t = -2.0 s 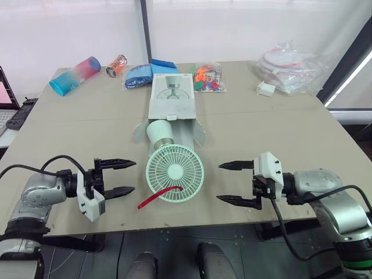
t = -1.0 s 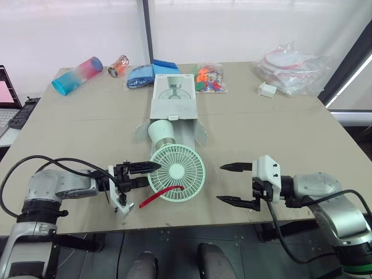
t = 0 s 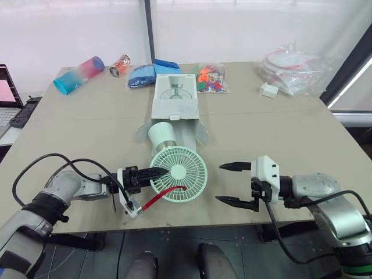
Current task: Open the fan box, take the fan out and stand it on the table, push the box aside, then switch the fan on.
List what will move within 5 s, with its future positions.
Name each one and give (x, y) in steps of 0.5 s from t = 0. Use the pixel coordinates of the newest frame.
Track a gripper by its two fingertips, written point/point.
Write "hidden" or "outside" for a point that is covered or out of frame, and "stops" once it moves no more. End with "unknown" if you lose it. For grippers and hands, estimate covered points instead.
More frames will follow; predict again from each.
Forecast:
mint green desk fan: (176, 164) (163, 166) (148, 150) (113, 126) (73, 121) (68, 120) (63, 119) (60, 119) (57, 119) (55, 119) (54, 119)
left gripper: (169, 171)/(164, 181) (152, 167)/(149, 184) (133, 146)/(139, 169) (94, 124)/(111, 141) (48, 118)/(73, 126) (38, 118)/(73, 128) (29, 118)/(73, 130) (25, 116)/(70, 128) (20, 108)/(52, 113) (15, 100)/(34, 98) (37, 90)/(57, 95)
right gripper: (219, 167)/(214, 197) (217, 167)/(213, 198) (212, 163)/(208, 194) (201, 151)/(199, 182) (189, 128)/(184, 159) (188, 128)/(182, 158) (187, 127)/(181, 156) (186, 126)/(180, 156) (185, 125)/(179, 155) (183, 124)/(178, 154) (185, 123)/(179, 151)

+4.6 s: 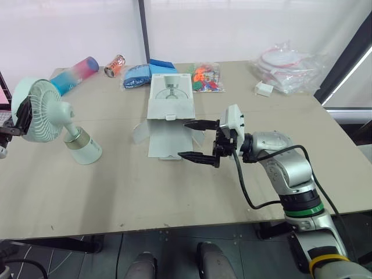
white cardboard fan box: (172, 115) (172, 115) (172, 115) (172, 115) (172, 115) (172, 115) (172, 115) (170, 115) (178, 124) (219, 120) (250, 118)
left gripper: (14, 99)/(30, 95) (42, 88)/(64, 95) (70, 78)/(97, 94) (94, 97)/(117, 116) (115, 123)/(133, 143) (133, 144)/(147, 165) (136, 145)/(150, 166) (137, 147)/(152, 167) (137, 144)/(152, 164) (140, 136)/(154, 154) (141, 132)/(155, 150)
right gripper: (183, 124)/(177, 153) (186, 122)/(179, 150) (190, 121)/(181, 147) (193, 122)/(183, 143) (195, 123)/(185, 139) (196, 124)/(187, 134) (191, 120)/(183, 129) (187, 118)/(183, 124) (200, 120)/(199, 123) (238, 119)/(237, 123) (267, 120)/(267, 123)

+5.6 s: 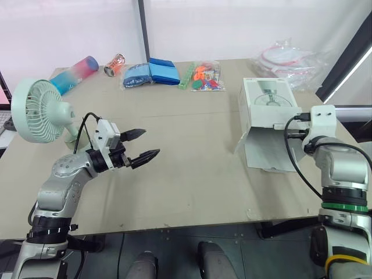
mint green desk fan: (54, 119) (54, 119) (54, 119) (54, 119) (54, 119) (54, 119) (54, 119) (53, 119) (78, 114) (119, 105) (134, 105)
left gripper: (146, 131)/(160, 149) (151, 139)/(163, 160) (151, 143)/(162, 164) (126, 148)/(143, 166) (70, 148)/(98, 159) (12, 132)/(46, 139) (16, 117)/(45, 128) (16, 114)/(45, 122) (46, 108)/(71, 115) (91, 100)/(112, 105) (109, 100)/(128, 105)
right gripper: (288, 133)/(287, 136) (293, 130)/(289, 136) (282, 124)/(270, 142) (237, 124)/(223, 150) (195, 123)/(187, 149) (185, 125)/(178, 151) (186, 124)/(178, 151) (187, 127)/(180, 153) (183, 120)/(173, 146) (175, 109)/(163, 133) (171, 108)/(159, 126)

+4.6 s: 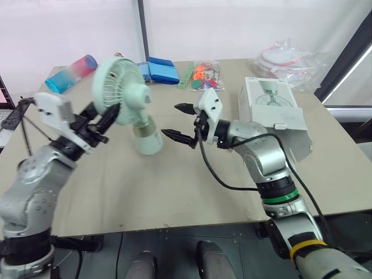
mint green desk fan: (127, 103) (136, 105) (146, 106) (147, 107) (148, 107) (148, 109) (157, 104) (160, 110) (159, 127) (162, 146) (161, 146)
left gripper: (101, 99)/(120, 103) (111, 100)/(130, 105) (122, 101)/(141, 107) (124, 101)/(142, 107) (124, 101)/(143, 107) (124, 101)/(148, 111) (89, 90)/(118, 100) (82, 107)/(97, 111) (108, 134)/(111, 136) (133, 154)/(135, 156) (147, 166)/(149, 169)
right gripper: (174, 106)/(161, 130) (170, 108)/(158, 126) (167, 110)/(156, 121) (160, 113)/(154, 119) (159, 115)/(155, 119) (158, 117)/(155, 121) (168, 113)/(164, 117) (170, 120)/(167, 124) (169, 136)/(167, 142) (170, 151)/(169, 158) (170, 151)/(169, 159)

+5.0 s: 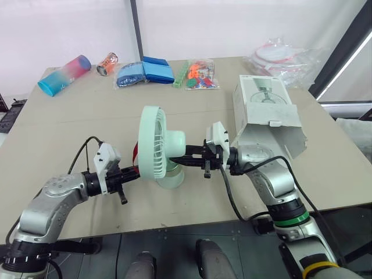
mint green desk fan: (161, 146) (160, 146) (159, 146) (158, 146) (160, 144) (169, 134) (174, 123) (161, 110) (152, 102) stops
left gripper: (147, 166)/(149, 169) (156, 167)/(157, 170) (157, 167)/(158, 170) (158, 167)/(159, 170) (155, 167)/(156, 169) (140, 165)/(142, 167) (127, 164)/(130, 168) (118, 168)/(129, 180) (111, 166)/(127, 184) (110, 161)/(128, 179) (112, 162)/(130, 180)
right gripper: (170, 151)/(169, 159) (169, 151)/(168, 159) (168, 151)/(167, 158) (168, 151)/(167, 158) (169, 150)/(168, 157) (176, 145)/(174, 152) (179, 139)/(177, 144) (170, 123)/(167, 128) (163, 113)/(160, 117) (161, 110)/(155, 118) (162, 108)/(152, 123)

